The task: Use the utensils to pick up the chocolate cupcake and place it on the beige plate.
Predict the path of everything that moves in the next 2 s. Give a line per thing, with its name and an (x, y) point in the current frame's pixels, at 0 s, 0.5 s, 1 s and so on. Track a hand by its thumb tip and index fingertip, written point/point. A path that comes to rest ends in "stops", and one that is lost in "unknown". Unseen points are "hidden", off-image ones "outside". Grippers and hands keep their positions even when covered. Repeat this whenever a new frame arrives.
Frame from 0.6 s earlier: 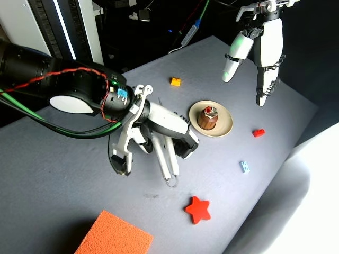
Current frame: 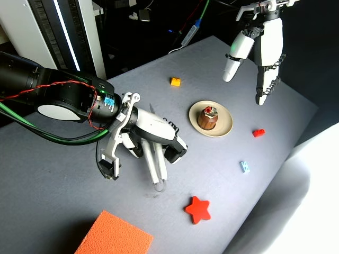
left robot hand: (139, 155)/(174, 153) (144, 145)/(192, 151) (146, 141)/(190, 153) (145, 137)/(189, 141) (140, 135)/(181, 133)

